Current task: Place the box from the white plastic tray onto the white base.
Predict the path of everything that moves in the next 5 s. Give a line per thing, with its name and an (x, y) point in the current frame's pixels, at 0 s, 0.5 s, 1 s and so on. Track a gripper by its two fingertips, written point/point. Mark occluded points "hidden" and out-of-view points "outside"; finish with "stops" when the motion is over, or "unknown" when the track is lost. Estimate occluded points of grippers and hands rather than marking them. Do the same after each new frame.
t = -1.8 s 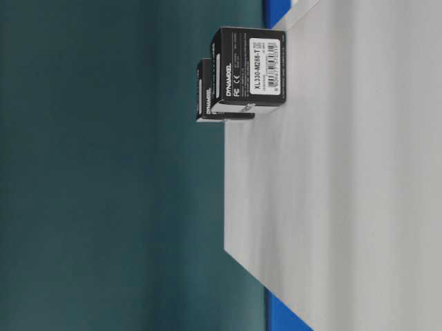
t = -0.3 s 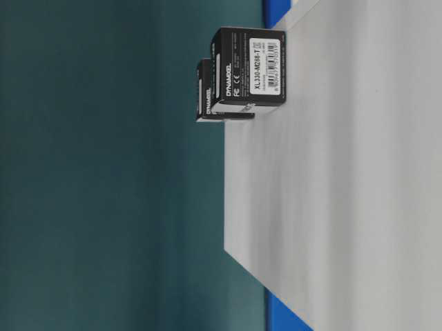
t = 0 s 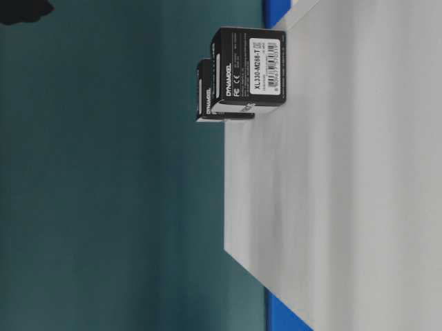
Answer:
black Dynamixel box: hidden hidden hidden hidden hidden hidden hidden hidden (174, 14) (239, 36) (273, 42)
black robot gripper: outside outside outside outside outside outside outside outside outside (257, 22)/(225, 53) (292, 31)/(257, 61)

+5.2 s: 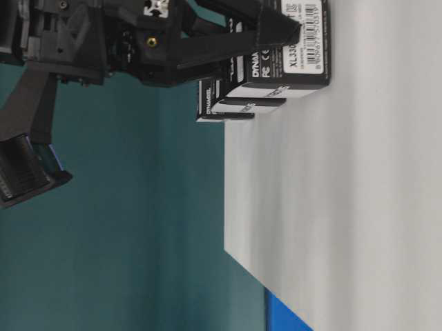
black Dynamixel box: (280, 43) (284, 42) (287, 41) (287, 40) (287, 37) stops
black robot gripper: (300, 32)/(264, 61) (306, 31)/(268, 61) (310, 31)/(271, 61) (317, 26)/(272, 61) (331, 14)/(272, 61) (191, 44)/(173, 72) (54, 48)/(44, 57) outside outside outside outside

